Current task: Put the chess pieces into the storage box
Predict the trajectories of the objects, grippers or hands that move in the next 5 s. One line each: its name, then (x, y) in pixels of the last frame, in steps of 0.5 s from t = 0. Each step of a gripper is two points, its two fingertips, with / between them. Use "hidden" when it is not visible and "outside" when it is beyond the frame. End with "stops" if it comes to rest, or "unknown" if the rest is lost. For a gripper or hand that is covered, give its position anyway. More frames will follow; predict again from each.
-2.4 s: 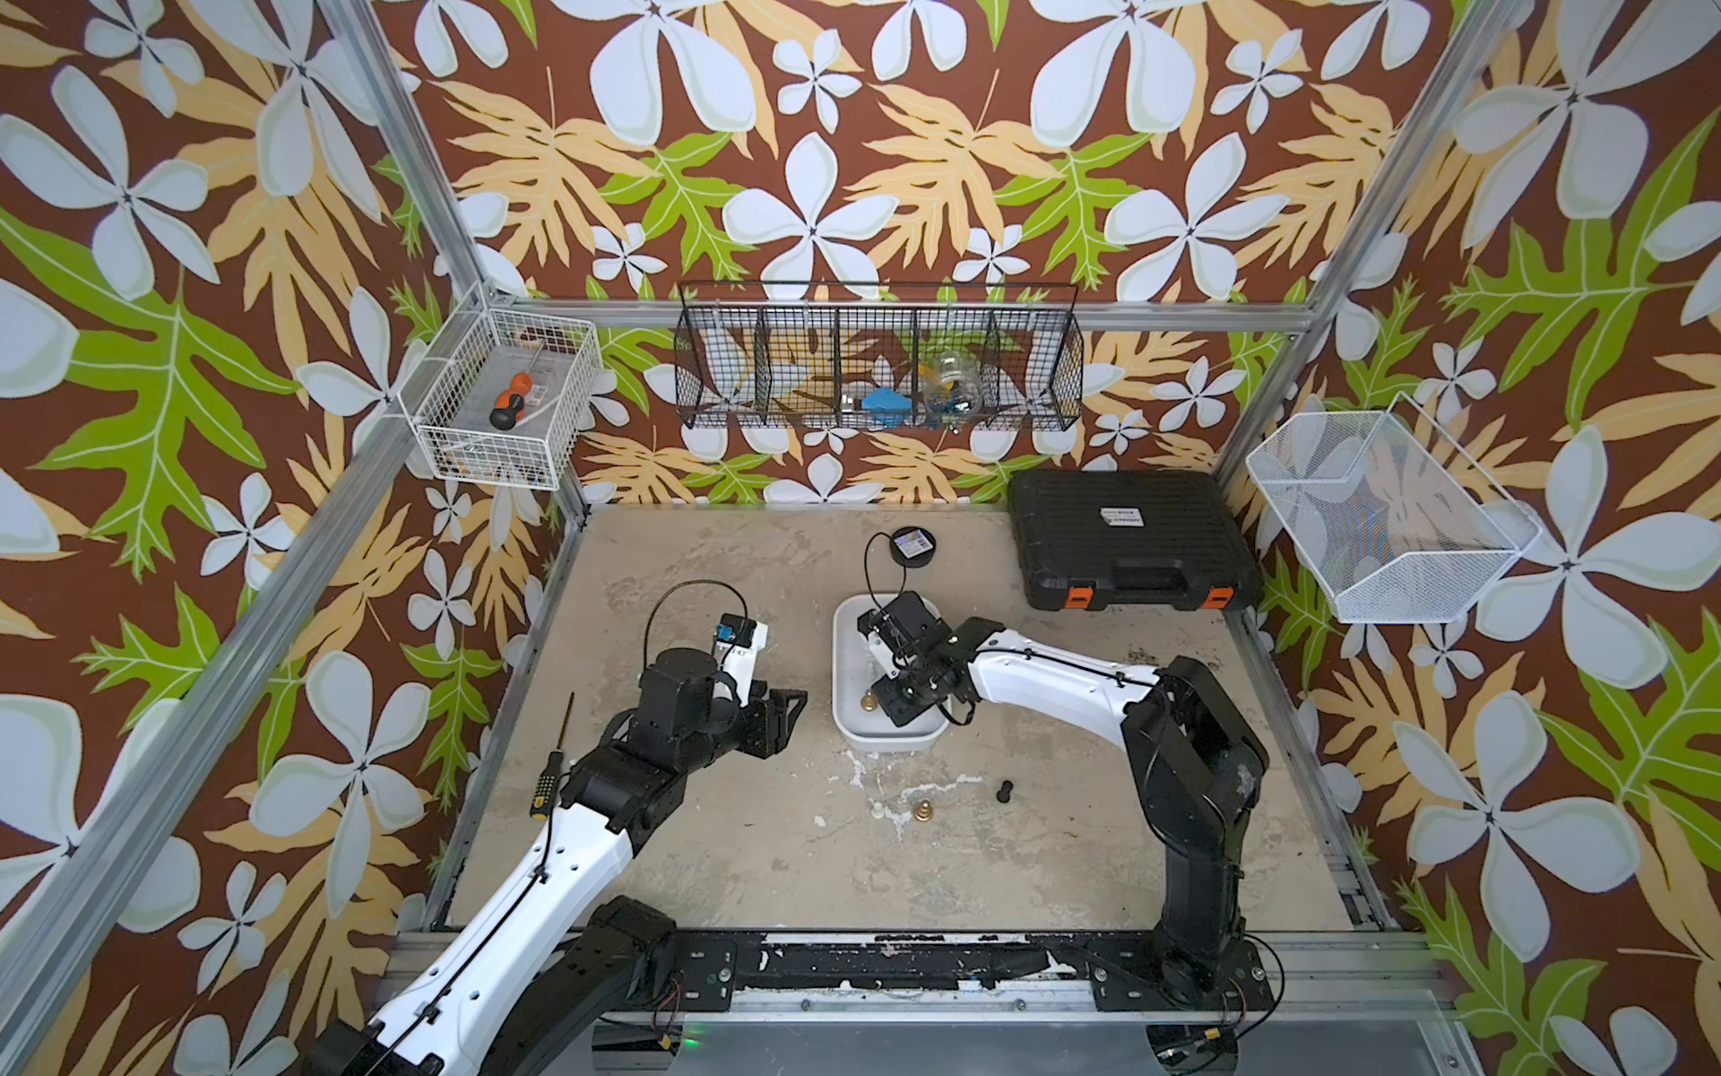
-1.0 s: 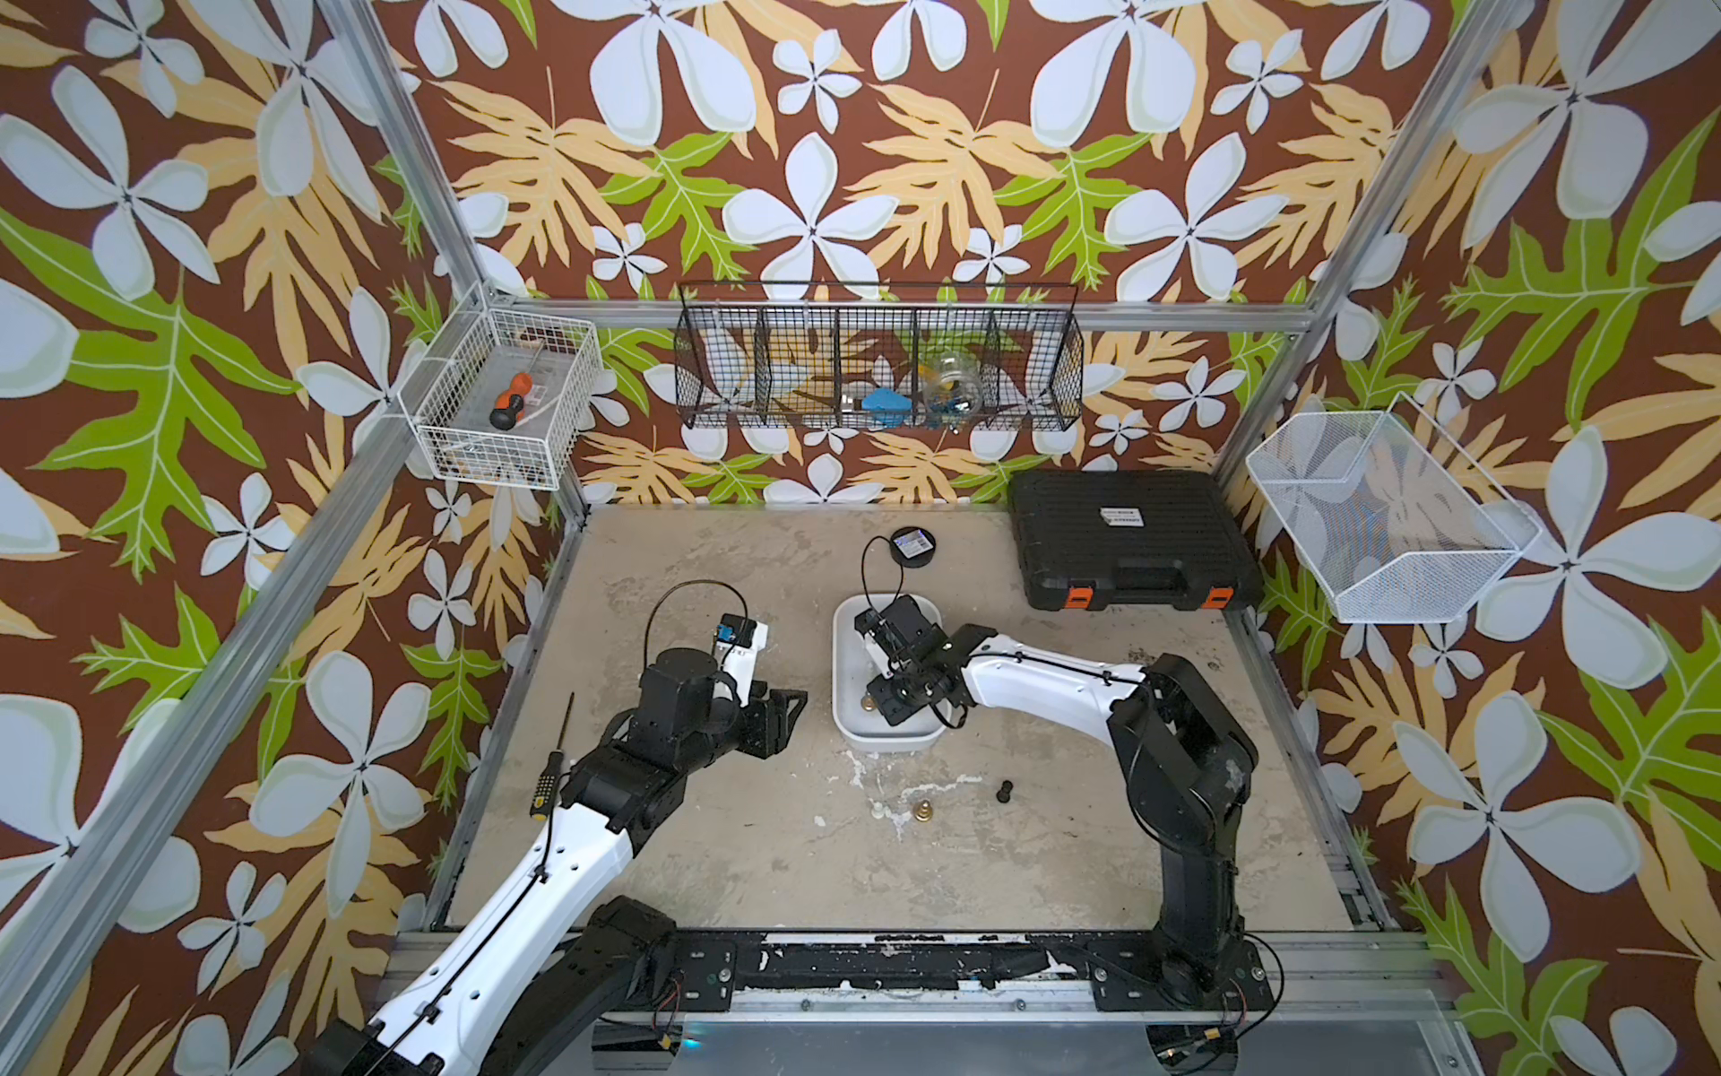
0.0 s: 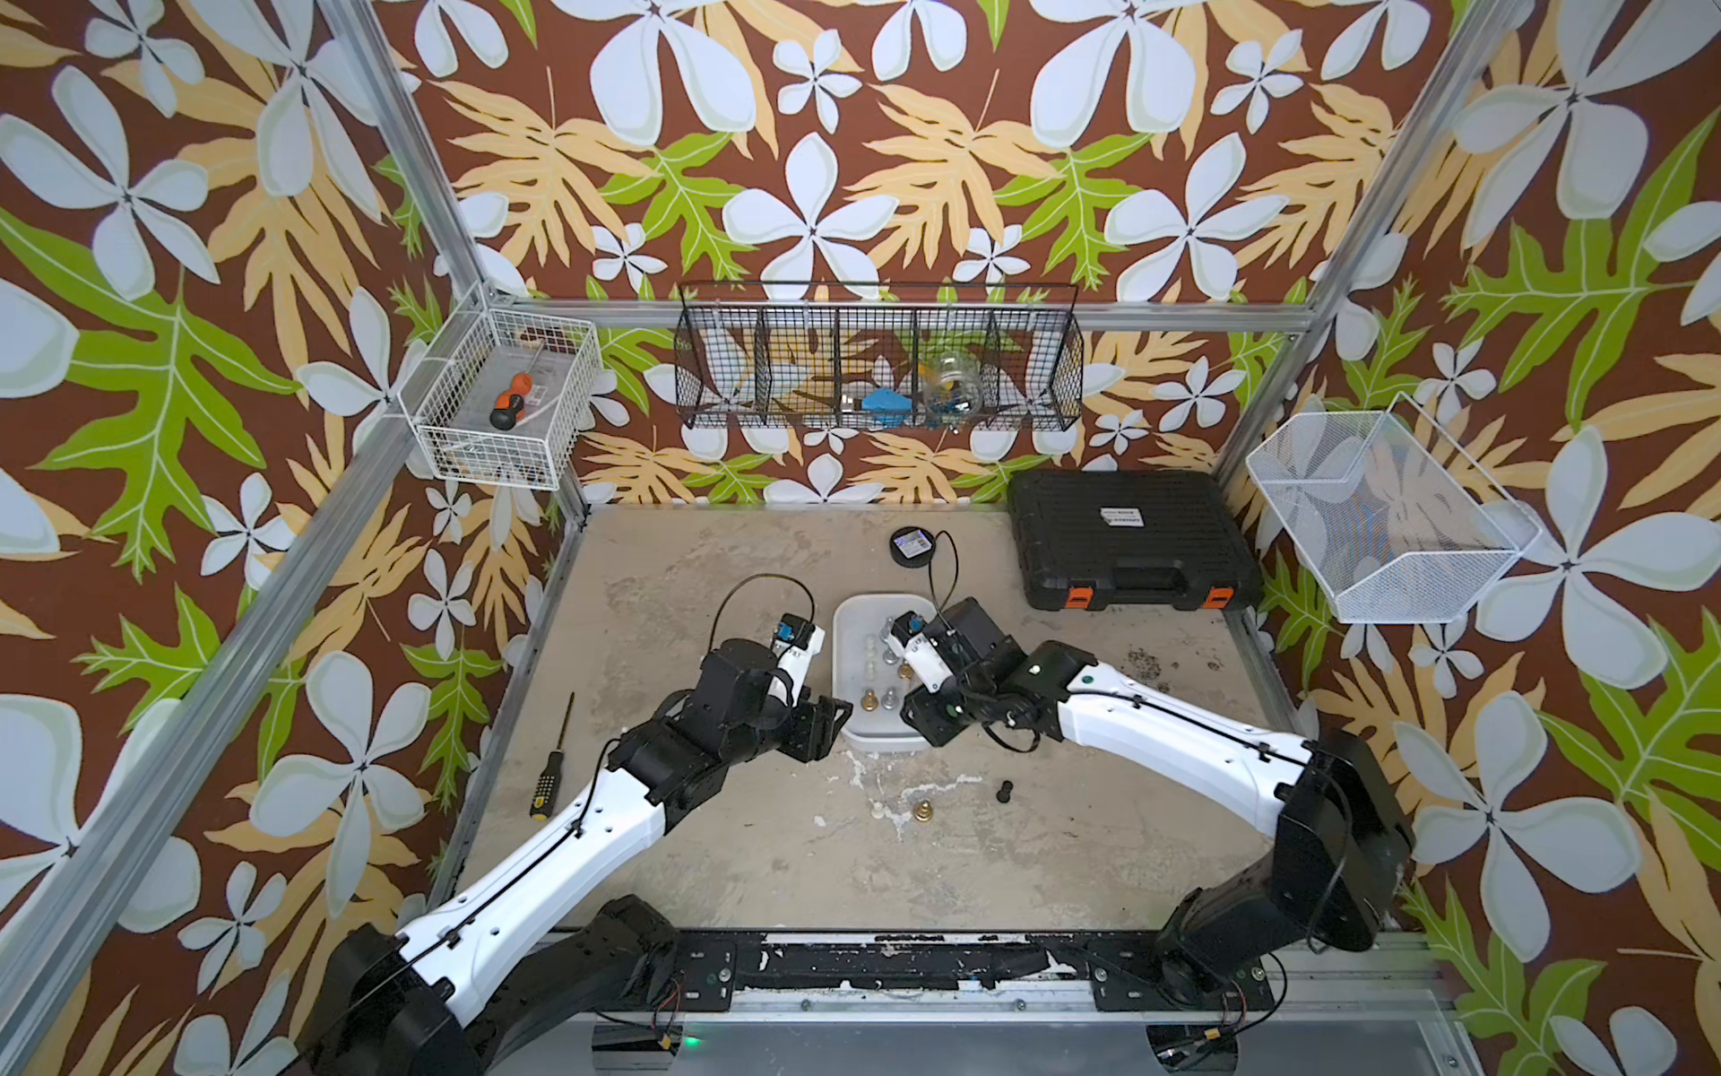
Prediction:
robot's left gripper: (810, 693)/(849, 708) (830, 719)/(866, 738) (893, 751)/(923, 788) (895, 755)/(924, 793) (894, 751)/(923, 789) (892, 750)/(922, 788) (882, 732)/(914, 770) (860, 699)/(898, 731) stops
robot's right gripper: (902, 718)/(922, 703) (970, 753)/(997, 742) (993, 772)/(1021, 764) (999, 780)/(1020, 775) (998, 783)/(1012, 779) (997, 785)/(1009, 782) (996, 766)/(1005, 763) (960, 682)/(969, 679) (912, 696)/(920, 692) stops

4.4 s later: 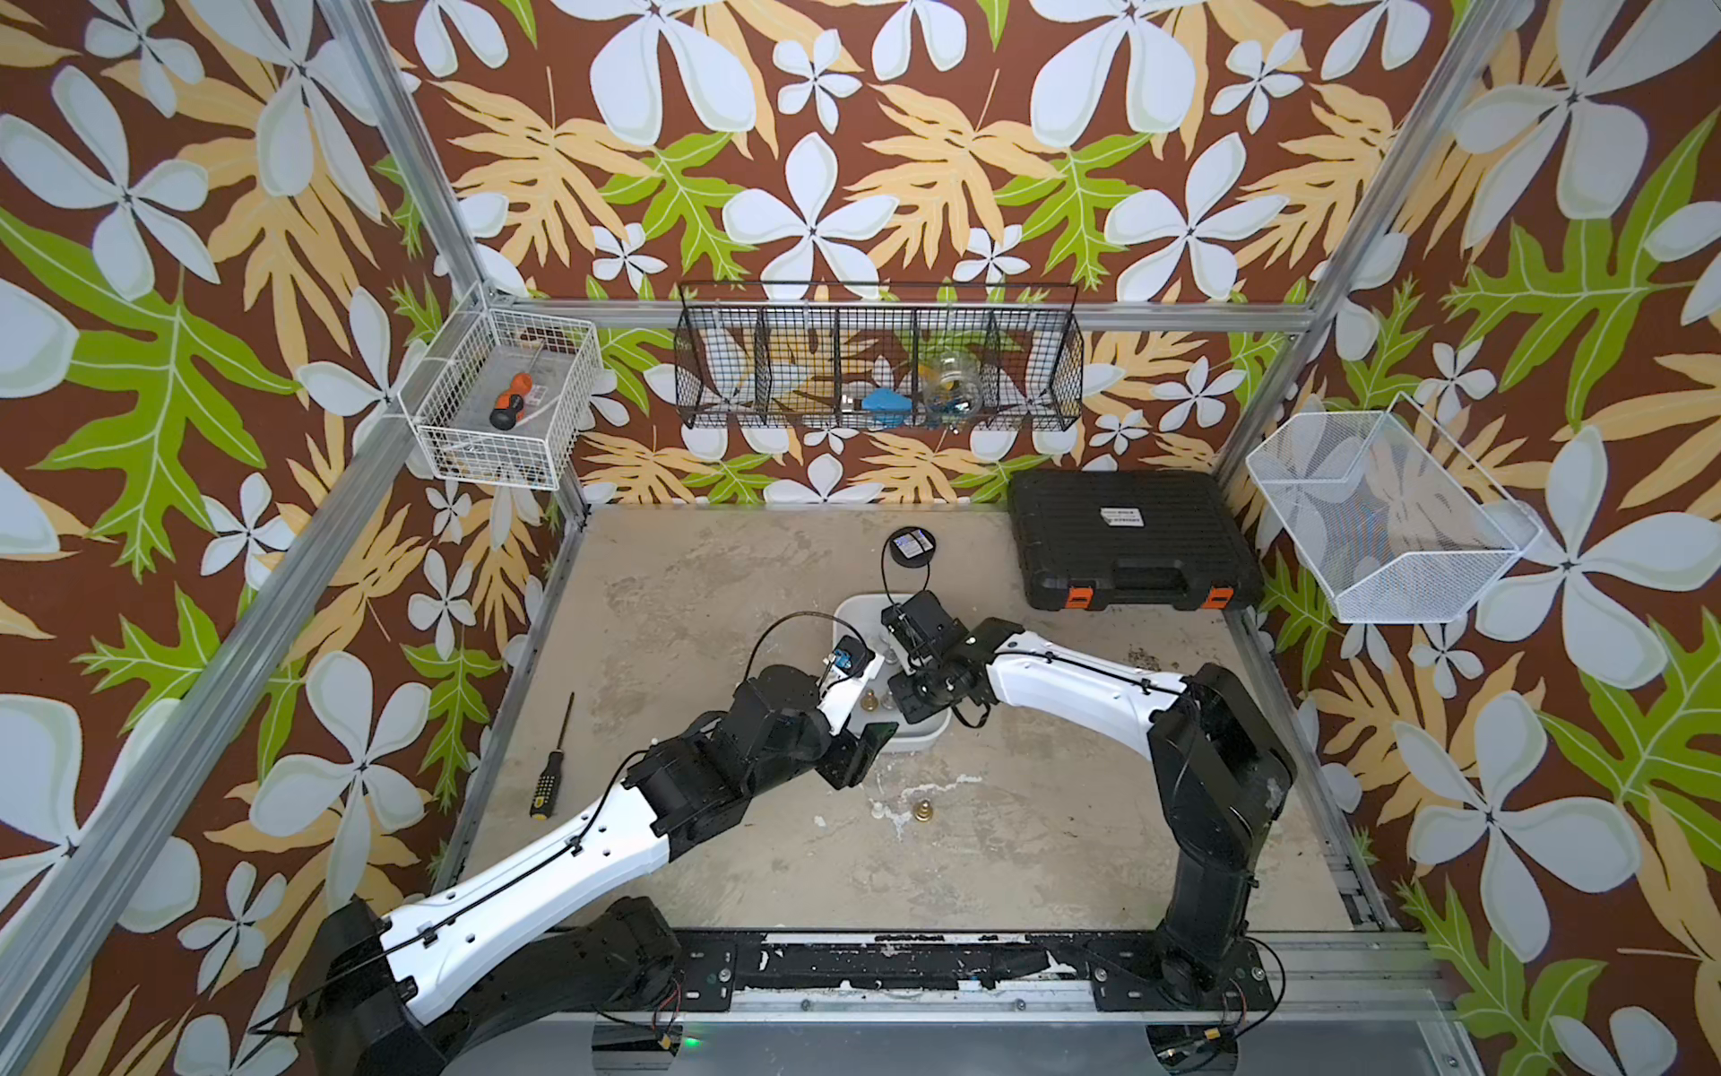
robot's left gripper: (856, 695)/(894, 727) (856, 695)/(894, 727) (857, 695)/(894, 727) (856, 695)/(894, 727) (855, 694)/(894, 727) (861, 707)/(892, 722) (871, 768)/(898, 779) (867, 790)/(890, 799) stops
robot's right gripper: (908, 698)/(916, 694) (908, 696)/(916, 692) (910, 698)/(918, 694) (907, 696)/(921, 690) (899, 671)/(923, 660) (942, 728)/(965, 711) (968, 791)/(987, 765) stops

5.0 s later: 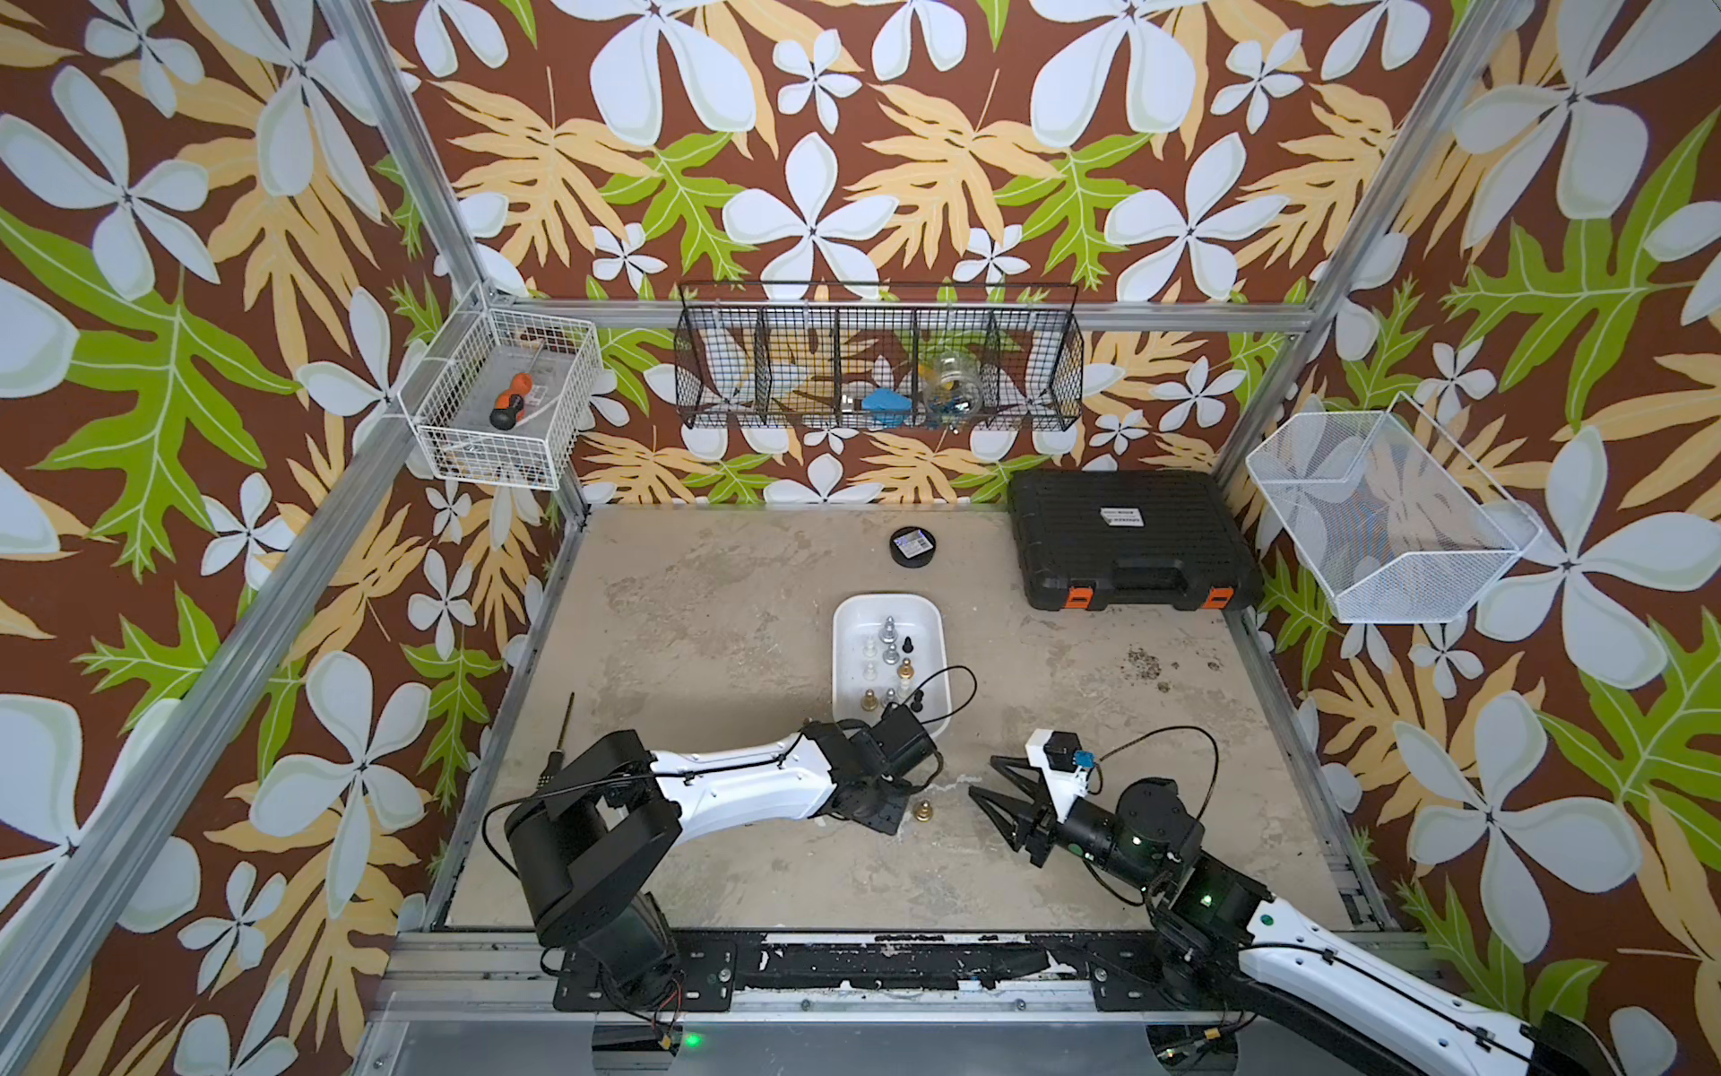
robot's left gripper: (870, 801)/(887, 808) (872, 801)/(882, 805) (894, 748)/(904, 752) (887, 666)/(896, 669) (899, 696)/(919, 707) (881, 714)/(907, 729) (872, 717)/(898, 731) stops
robot's right gripper: (969, 791)/(989, 763) (969, 791)/(989, 763) (971, 788)/(991, 760) (975, 781)/(998, 755) (1002, 726)/(1031, 722) (961, 759)/(988, 749) (957, 765)/(978, 757) (954, 760)/(968, 754) stops

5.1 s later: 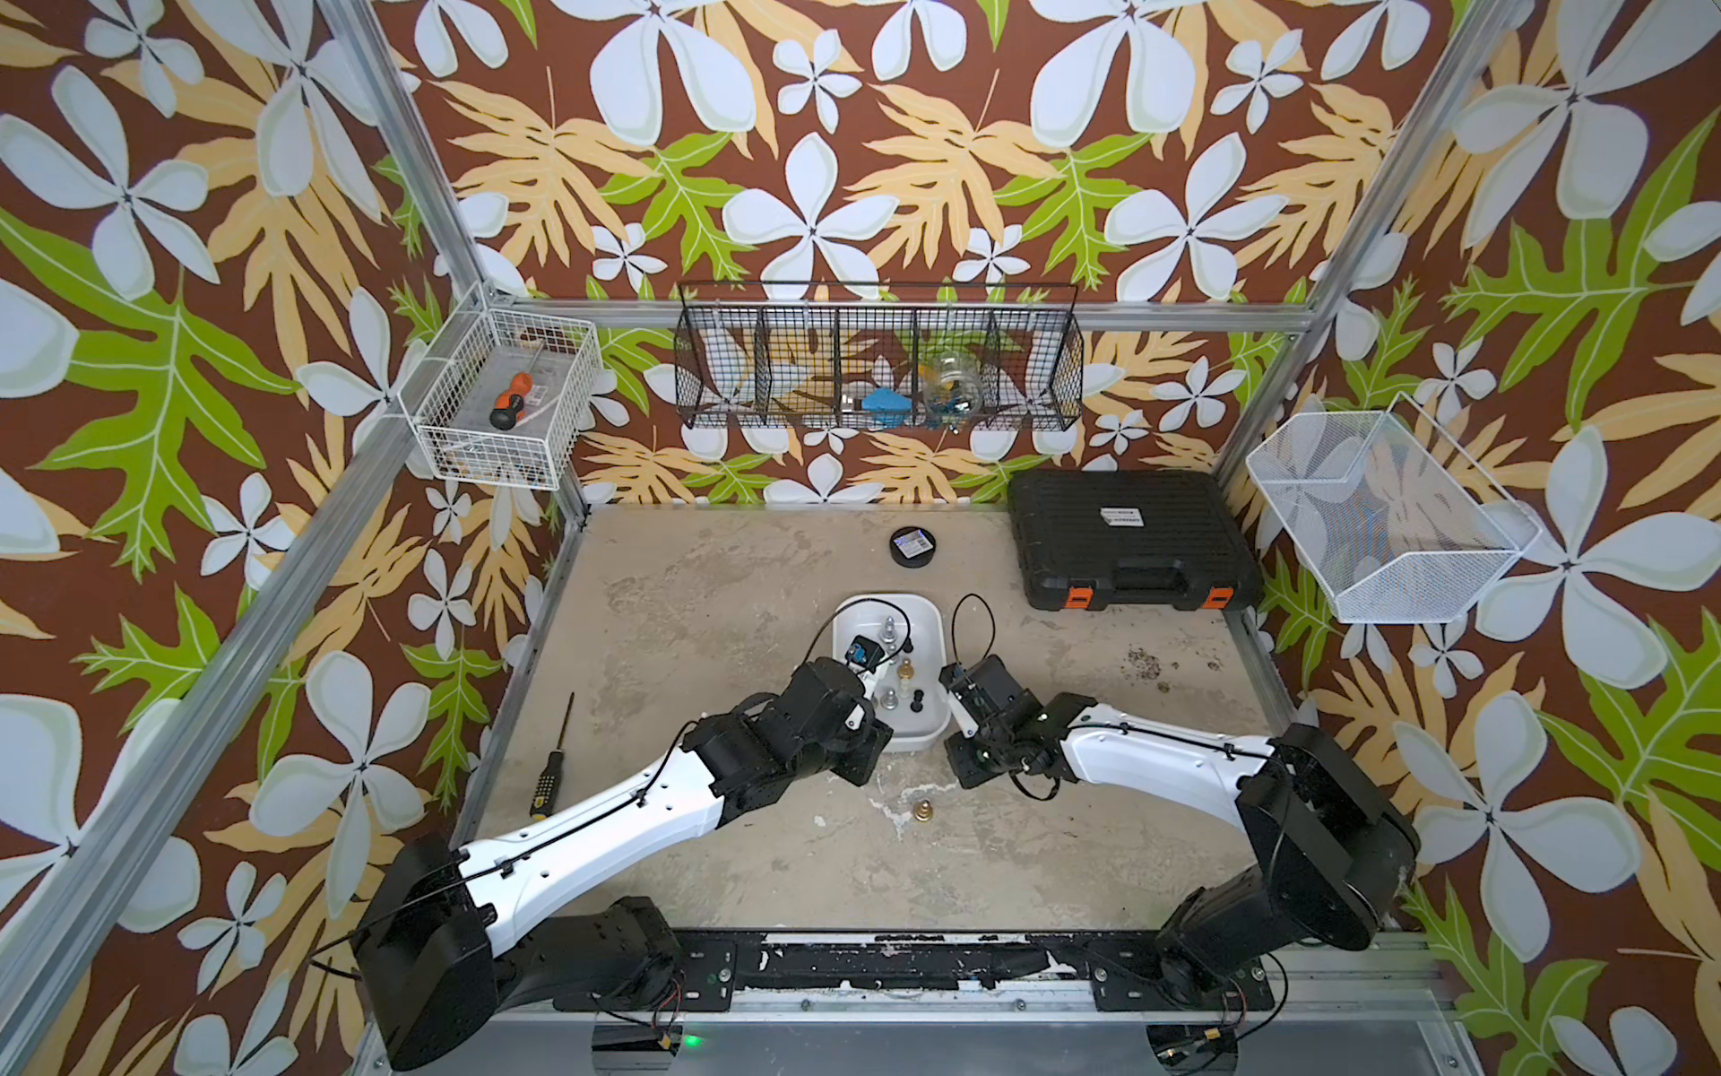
robot's left gripper: (862, 720)/(889, 734) (856, 718)/(884, 732) (771, 662)/(799, 662) (757, 672)/(783, 670) (758, 669)/(783, 668) (758, 669)/(783, 667) (759, 670)/(784, 668) (759, 670)/(784, 668) (761, 671)/(786, 669) (761, 672)/(786, 670) (863, 671)/(892, 683)
robot's right gripper: (953, 761)/(965, 756) (955, 758)/(962, 755) (930, 678)/(937, 675) (869, 639)/(876, 635) (883, 664)/(889, 661) (878, 670)/(884, 667) (879, 673)/(885, 670) (875, 675)/(882, 670) (875, 674)/(885, 668) (873, 659)/(890, 649) (939, 706)/(965, 693)

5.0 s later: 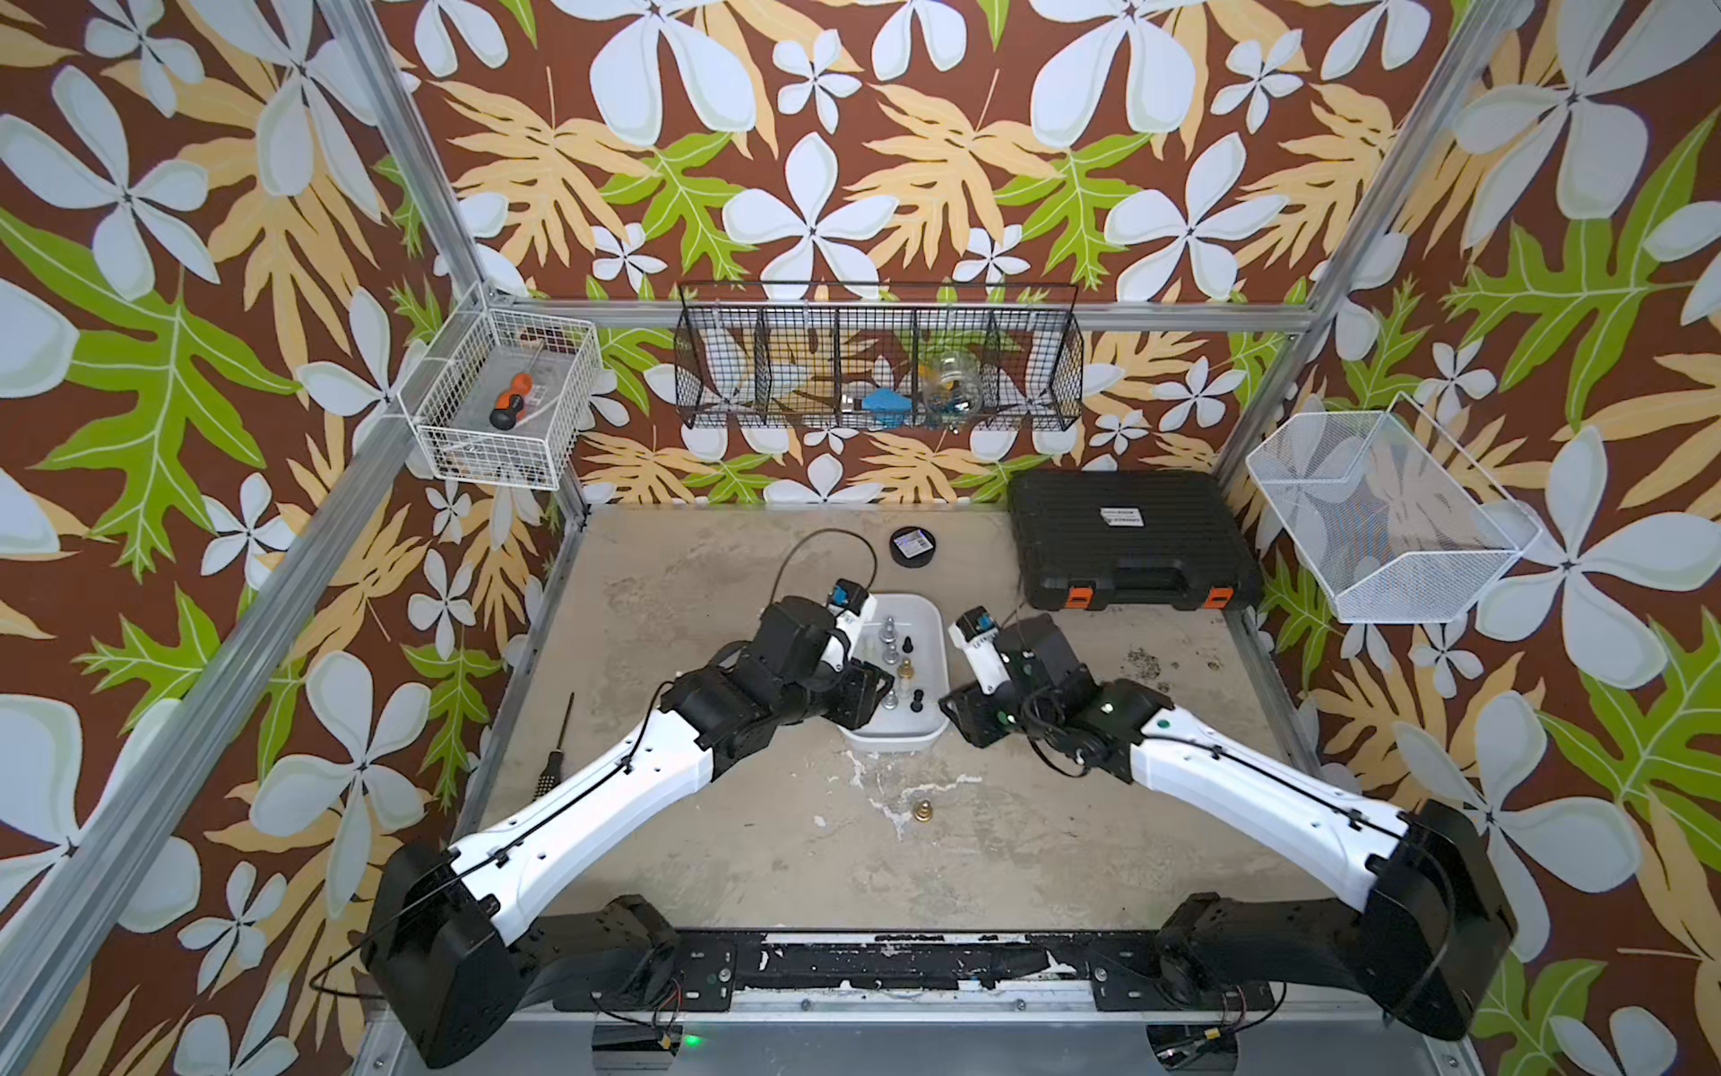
robot's left gripper: (863, 671)/(892, 683) (913, 773)/(941, 789) (918, 792)/(944, 806) (917, 796)/(937, 807) (918, 803)/(930, 810) (930, 789)/(937, 793) (897, 671)/(904, 673) (868, 702)/(875, 705) (876, 712)/(882, 714) stops
robot's right gripper: (939, 706)/(965, 693) (999, 752)/(1028, 739) stops

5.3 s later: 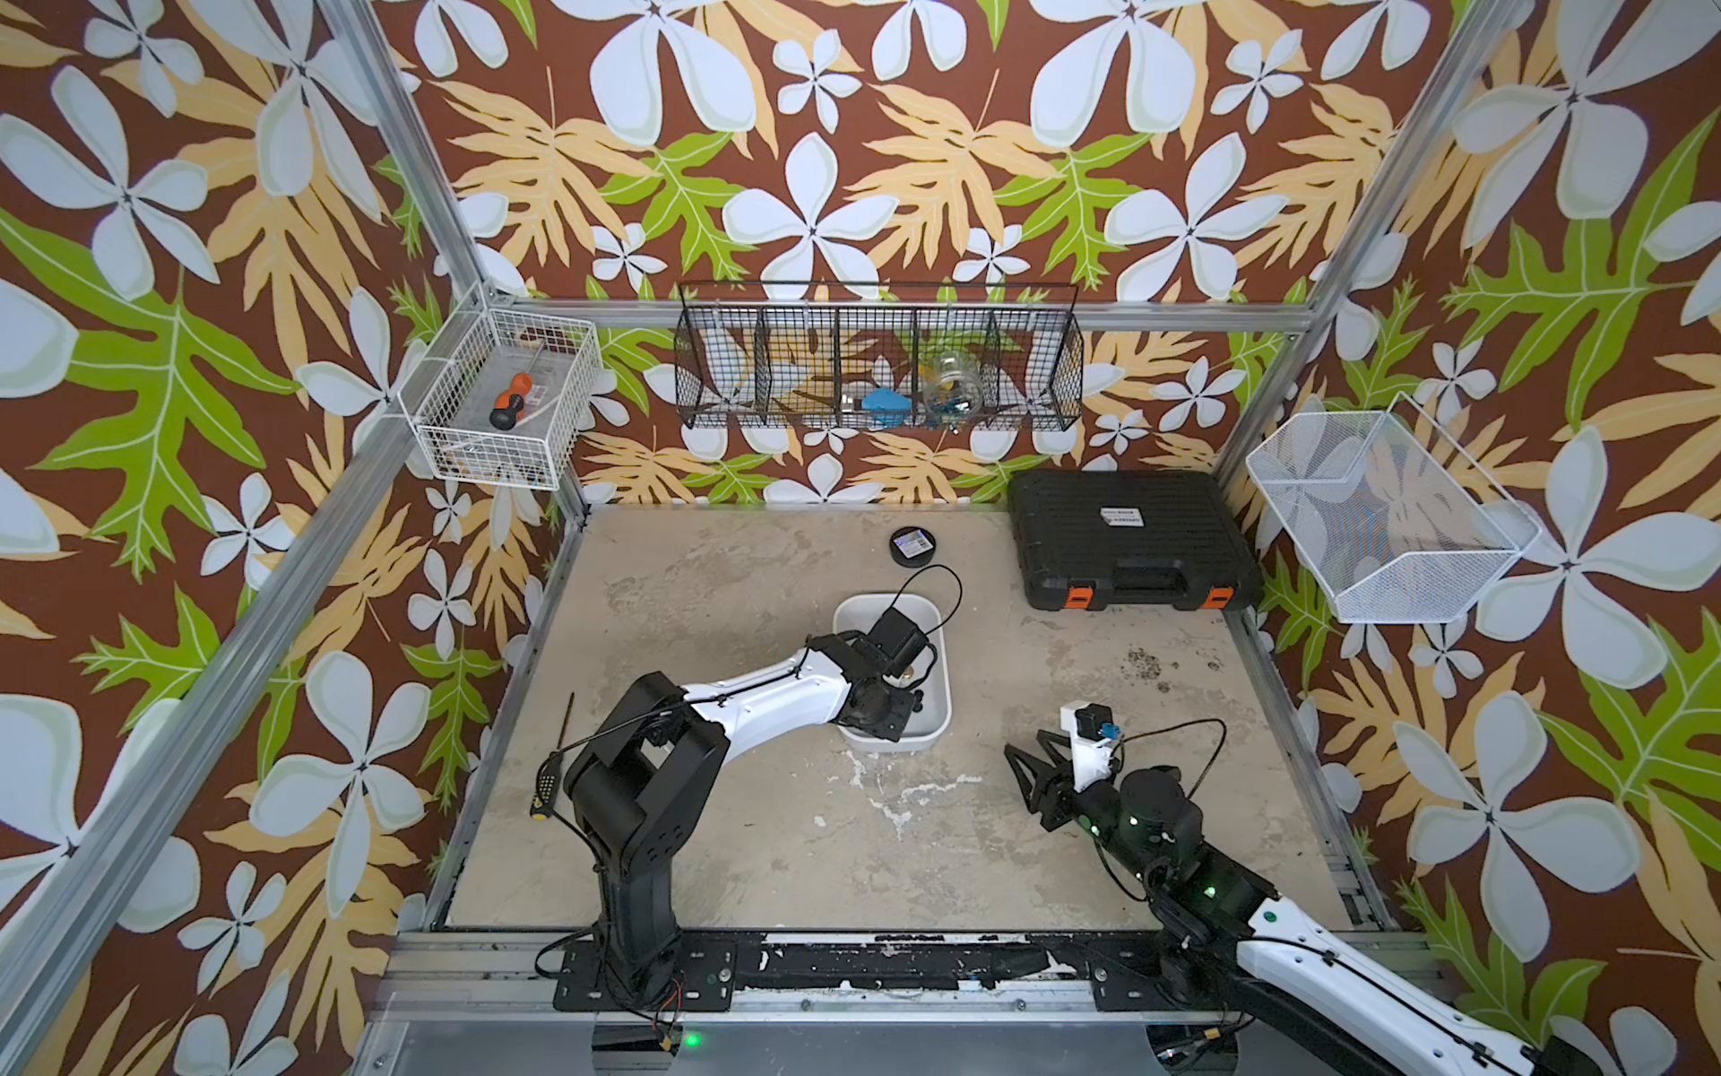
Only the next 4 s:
robot's left gripper: (879, 716)/(888, 720) (879, 685)/(903, 695) (721, 659)/(785, 656) (634, 686)/(704, 664) (616, 684)/(684, 662) (623, 663)/(686, 645) stops
robot's right gripper: (1005, 750)/(1036, 736) (1005, 750)/(1036, 737) (1015, 656)/(1068, 645) (1093, 650)/(1149, 653) (1109, 668)/(1164, 674) (1117, 672)/(1174, 680) (1118, 657)/(1177, 665) (1101, 652)/(1171, 658) (1099, 652)/(1170, 657)

